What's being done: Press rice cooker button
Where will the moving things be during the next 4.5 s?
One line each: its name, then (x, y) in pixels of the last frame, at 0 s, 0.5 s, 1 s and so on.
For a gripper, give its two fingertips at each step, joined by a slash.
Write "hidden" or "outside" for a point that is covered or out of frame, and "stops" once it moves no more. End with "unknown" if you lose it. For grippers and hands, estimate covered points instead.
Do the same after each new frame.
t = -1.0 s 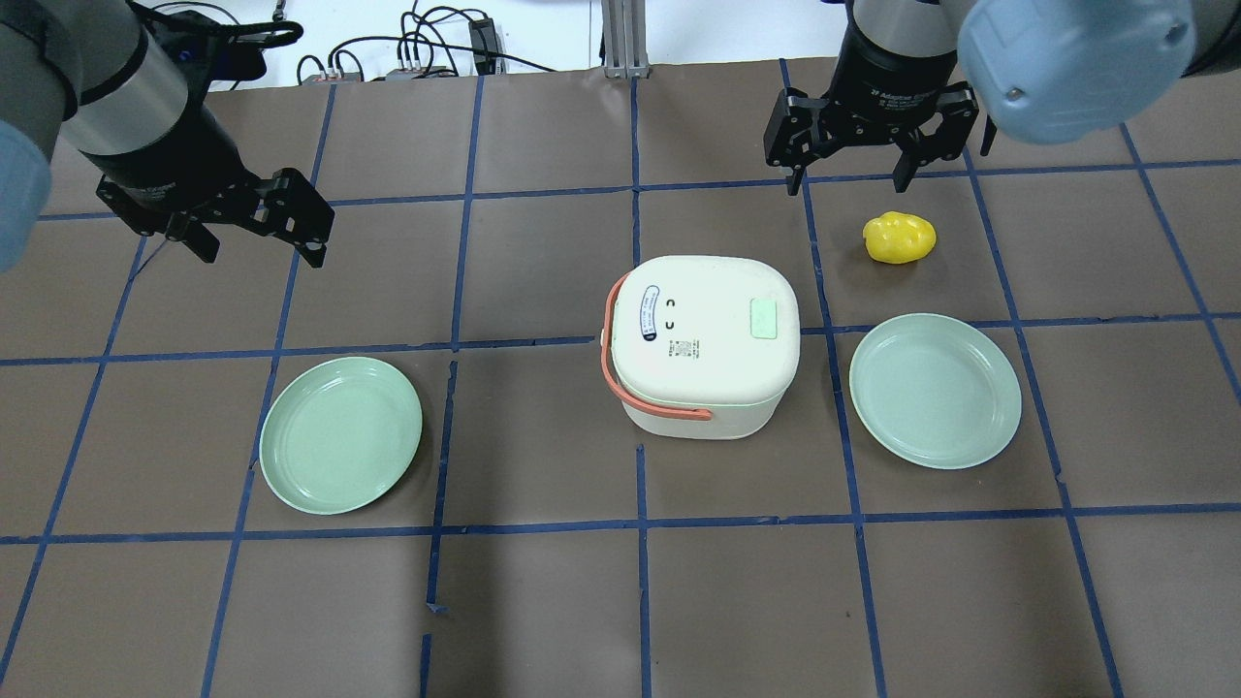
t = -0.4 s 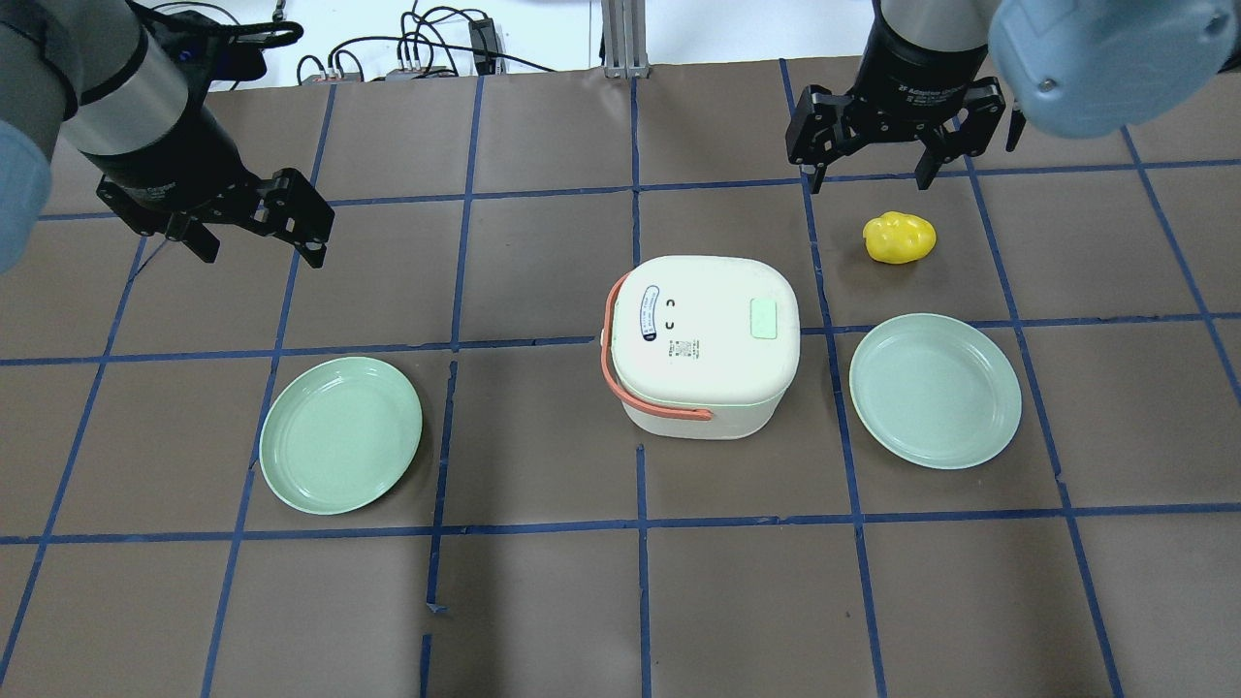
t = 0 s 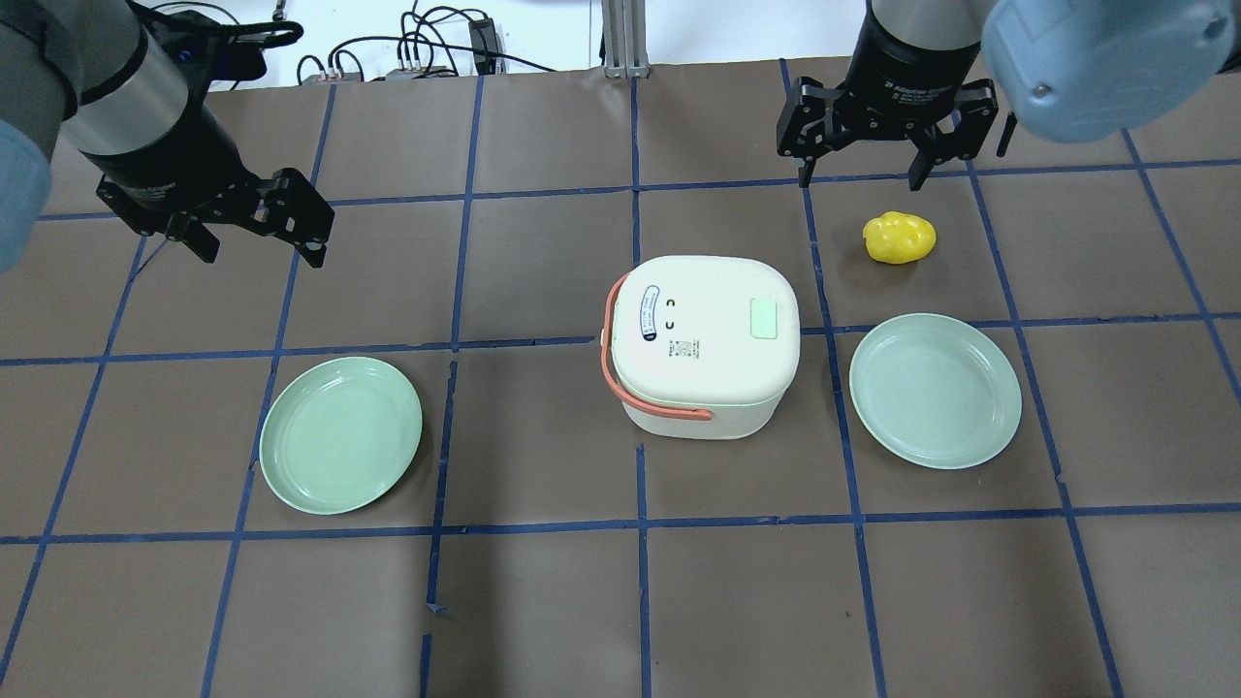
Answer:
robot's right gripper: (808, 178)/(909, 181) (757, 214)/(848, 218) (751, 289)/(787, 291) (766, 304)/(767, 304) (767, 297)/(768, 297) (766, 297)/(767, 297) (767, 311)/(767, 311) (768, 281)/(774, 281) (795, 180)/(873, 180) (867, 153)/(975, 148)

